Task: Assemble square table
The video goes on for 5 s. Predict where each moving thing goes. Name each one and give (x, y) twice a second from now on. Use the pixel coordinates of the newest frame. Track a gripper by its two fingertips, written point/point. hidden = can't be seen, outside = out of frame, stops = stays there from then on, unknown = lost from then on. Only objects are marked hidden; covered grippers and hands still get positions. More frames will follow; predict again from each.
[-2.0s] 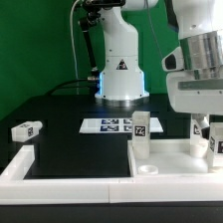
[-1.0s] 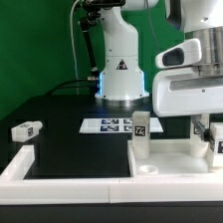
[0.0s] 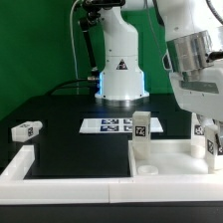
gripper: (215, 140)/outside (204, 138)/outside (199, 141)/outside (206, 141)/outside (208, 139)/outside (209, 137)/(217, 141) (211, 134)/outside (206, 135)/outside (208, 139)/outside (212, 139)/outside (213, 138)/(221, 143)

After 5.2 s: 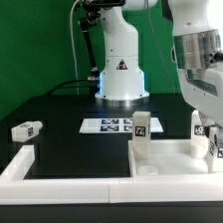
gripper: (213, 138)/(221, 144) (201, 138)/outside (203, 140)/outside (211, 140)/outside (215, 139)/outside (221, 139)/(221, 146) (220, 140)/outside (206, 142)/outside (208, 144)/outside (212, 145)/outside (212, 144)/outside

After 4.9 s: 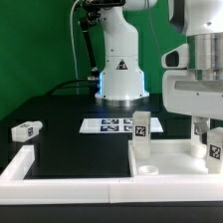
gripper: (211, 144)/outside (217, 143)/(220, 149) (218, 143)/(218, 150) (197, 124)/(201, 133) (190, 121)/(193, 129) (163, 111)/(171, 115) (136, 96)/(149, 94) (105, 102)/(130, 97) (75, 108)/(105, 105) (56, 108)/(83, 106) (46, 105)/(71, 101)

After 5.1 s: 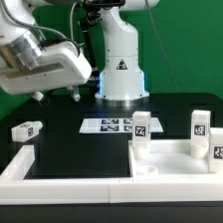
white table leg: (26, 131) (26, 131) (26, 131) (26, 131) (26, 131) (27, 131) (32, 127) (45, 116) (77, 113) (113, 112) (149, 111)
gripper: (47, 105)/(72, 101) (14, 111)/(36, 109) (10, 118)/(32, 118) (12, 129)/(33, 130) (17, 130)/(29, 131) (18, 130)/(27, 131) (35, 119)/(46, 119) (36, 114)/(48, 114) (79, 85)/(93, 86) (84, 89)/(99, 89) (149, 100)/(166, 99)

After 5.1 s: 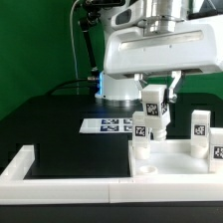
white table leg: (156, 111) (159, 123) (160, 133) (159, 134) (153, 138) (150, 142) (149, 146) stops
gripper: (150, 102)/(167, 101) (152, 115)/(169, 116) (155, 122)/(172, 123) (154, 124)/(172, 126) (147, 128)/(165, 131) (145, 134)/(163, 137) (144, 136)/(162, 140) (135, 135)/(173, 142) (133, 128)/(174, 135) (113, 113)/(154, 117) (110, 109)/(149, 113)

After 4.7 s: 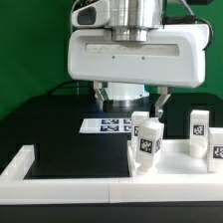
gripper: (110, 111)/(150, 116) (120, 109)/(159, 112) (135, 124)/(175, 129) (137, 128)/(168, 134) (146, 129)/(159, 133) (151, 130)/(154, 135) (154, 130)/(151, 135) (148, 127)/(160, 137) (133, 131)/(164, 139) (125, 135)/(165, 139) (127, 134)/(159, 137)

